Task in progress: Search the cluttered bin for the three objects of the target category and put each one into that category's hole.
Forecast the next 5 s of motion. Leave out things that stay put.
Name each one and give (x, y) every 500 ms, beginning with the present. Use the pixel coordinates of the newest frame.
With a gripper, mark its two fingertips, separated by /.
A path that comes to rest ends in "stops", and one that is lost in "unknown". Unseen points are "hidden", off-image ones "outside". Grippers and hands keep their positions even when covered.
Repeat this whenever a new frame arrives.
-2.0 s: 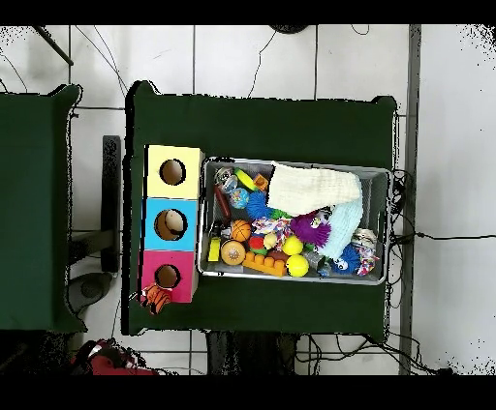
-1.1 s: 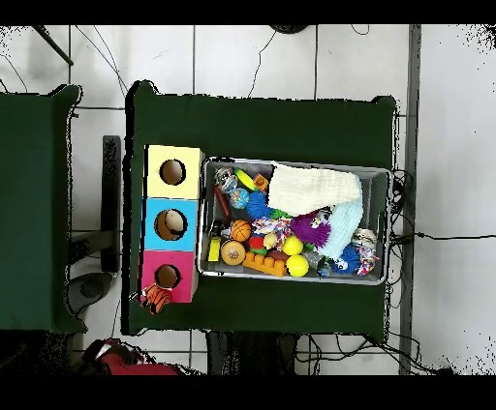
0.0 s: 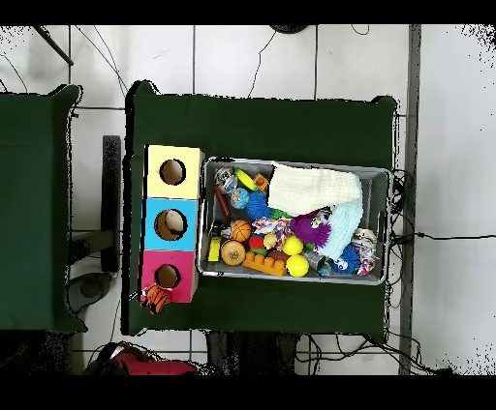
gripper: (136, 347)/(149, 353) (134, 347)/(148, 353) (134, 348)/(148, 354) (134, 344)/(148, 350) (138, 340)/(152, 347) (142, 336)/(156, 343) (143, 332)/(157, 338) (144, 323)/(157, 329) (146, 320)/(159, 327) (147, 321)/(160, 328) (140, 316)/(154, 324)

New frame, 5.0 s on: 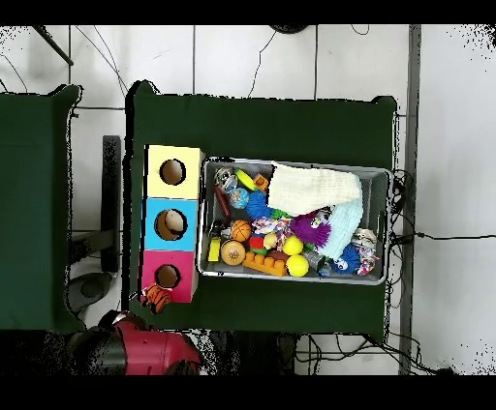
orange striped tiger plush toy: (156, 298) (156, 298) (157, 297) (159, 296) (159, 296) (158, 296) (157, 297) (157, 297) (157, 294) (168, 289) (177, 285)
gripper: (140, 316)/(154, 324) (137, 305)/(151, 312) (145, 294)/(159, 302) (145, 295)/(159, 303) (145, 296)/(159, 303) (145, 296)/(159, 303) (143, 297)/(158, 304) (144, 305)/(159, 312) (152, 301)/(166, 308) (163, 294)/(177, 302) (177, 289)/(191, 298)

